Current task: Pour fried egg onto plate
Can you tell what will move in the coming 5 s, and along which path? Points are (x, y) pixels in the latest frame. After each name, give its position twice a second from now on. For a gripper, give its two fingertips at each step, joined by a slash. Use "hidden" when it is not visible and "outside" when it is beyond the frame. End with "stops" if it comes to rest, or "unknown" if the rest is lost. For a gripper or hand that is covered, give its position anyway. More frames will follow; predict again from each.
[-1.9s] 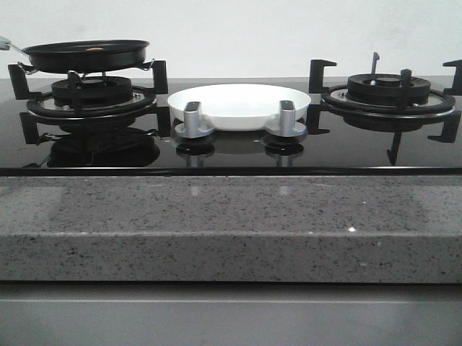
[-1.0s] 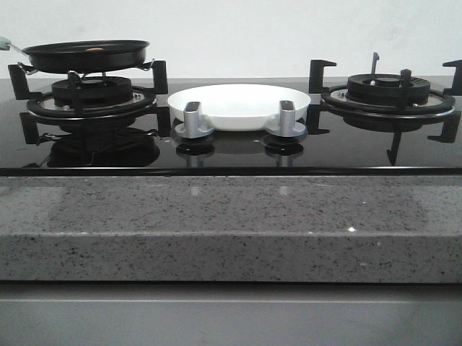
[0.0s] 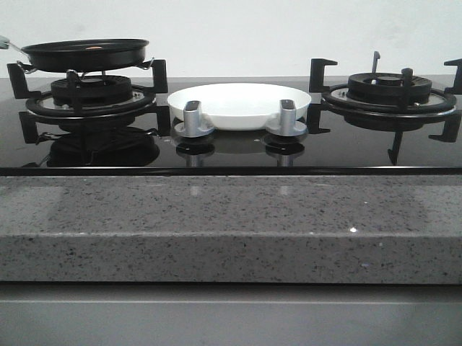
white plate: (239, 107) (239, 107) (239, 107) (239, 107) (239, 107) (239, 107) (239, 107) (239, 105) (238, 99) (239, 65) (236, 61)
robot's right gripper: outside outside outside outside outside (372, 50)/(402, 50) (302, 76)/(324, 78) (288, 105)/(308, 106) (292, 90)/(294, 91) (290, 41)/(291, 41) (308, 54)/(310, 55)

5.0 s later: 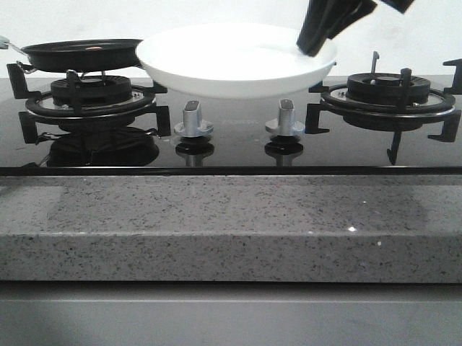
white plate: (236, 61) (235, 79) stops
black frying pan: (83, 55) (83, 55) (83, 55) (83, 55) (83, 55) (83, 55) (83, 55) (83, 55) (85, 49) (117, 23) (146, 4)
fried egg: (94, 51) (94, 51) (94, 51) (94, 51) (94, 51) (94, 51) (94, 51) (94, 51) (96, 46) (125, 19) (149, 3)
robot's left gripper: outside outside outside outside (4, 15)/outside outside outside outside outside outside outside
robot's right gripper: (308, 55)/(310, 55) (312, 73)/(314, 74) stops

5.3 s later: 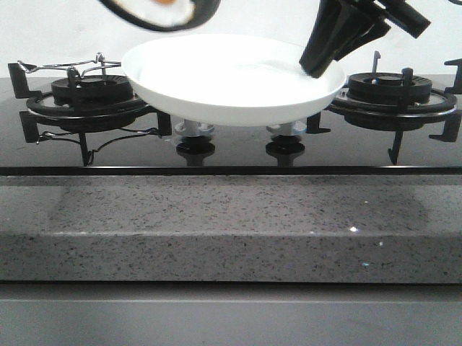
black frying pan: (157, 3) (172, 3) (188, 3) (197, 3) hidden hidden (85, 46) (87, 54) stops
fried egg: (155, 4) (184, 33) (213, 61) (230, 80) stops

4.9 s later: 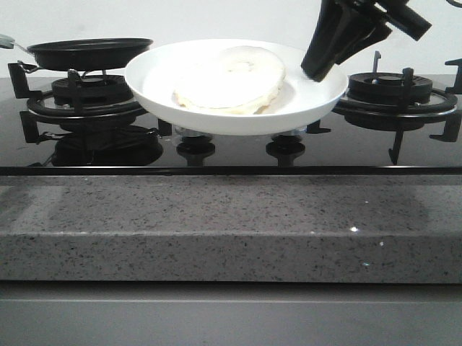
white plate: (236, 86) (236, 86) (236, 86) (236, 86) (236, 86) (238, 84) (245, 74) (253, 63) (248, 83) (244, 95) (241, 105)
fried egg: (230, 81) (230, 81) (230, 81) (230, 81) (230, 81) (231, 80) (238, 70) (245, 61) (241, 79) (238, 90) (235, 99)
robot's right gripper: (313, 77)/(315, 78) (313, 77)/(315, 78) (313, 77)/(315, 78) (313, 77)/(315, 78) (313, 77)/(315, 78) (313, 77)/(315, 78) (304, 49)/(306, 50) (309, 61)/(311, 62) (306, 91)/(308, 92) (301, 91)/(306, 93) (309, 71)/(317, 73)

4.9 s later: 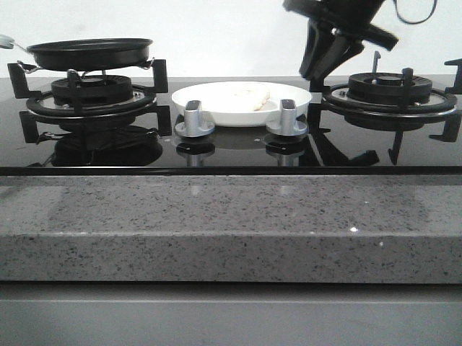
robot's right gripper: (303, 81)/(316, 85) (342, 22)/(342, 22) outside outside outside outside stops

